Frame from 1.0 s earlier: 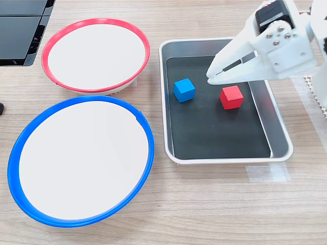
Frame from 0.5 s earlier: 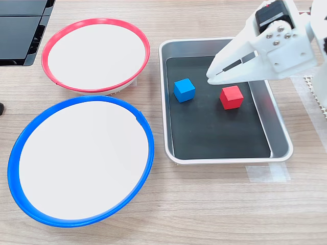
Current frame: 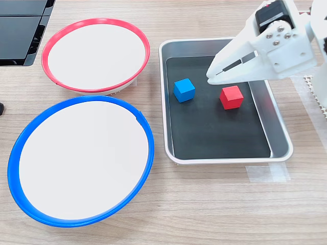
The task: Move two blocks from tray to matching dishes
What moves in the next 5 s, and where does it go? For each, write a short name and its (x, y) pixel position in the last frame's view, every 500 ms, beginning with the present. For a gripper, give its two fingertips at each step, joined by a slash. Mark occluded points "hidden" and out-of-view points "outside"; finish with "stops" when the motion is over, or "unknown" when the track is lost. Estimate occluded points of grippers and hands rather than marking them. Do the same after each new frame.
blue cube: (184, 90) (184, 90) (184, 90) (185, 90) (188, 89) (167, 98) (84, 140) (83, 151) (82, 158) stops
red cube: (231, 97) (231, 97) (231, 97) (231, 97) (231, 97) (231, 97) (231, 97) (231, 97) (231, 97) (227, 94) (169, 67)
white robot gripper: (207, 76)/(208, 82) (208, 81)/(209, 87) (201, 58)/(210, 60) (174, 85)/(200, 78) (177, 88)/(194, 79) (152, 97)/(175, 86) (86, 130)/(113, 121) (174, 106)/(183, 86) (230, 99)/(225, 72) (228, 102)/(223, 80) (163, 66)/(174, 59)

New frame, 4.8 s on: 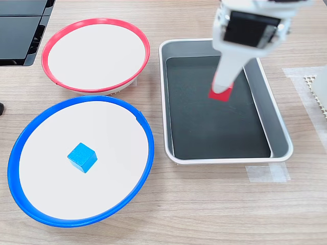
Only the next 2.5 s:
red cube: (221, 88) (91, 35) (100, 48) (109, 61) (112, 66) (112, 66)
white robot gripper: (218, 92)/(218, 77) (82, 26)/(108, 31) (121, 35)/(136, 41) (159, 43)/(163, 51) (193, 66)/(194, 73) (207, 81)/(208, 87)

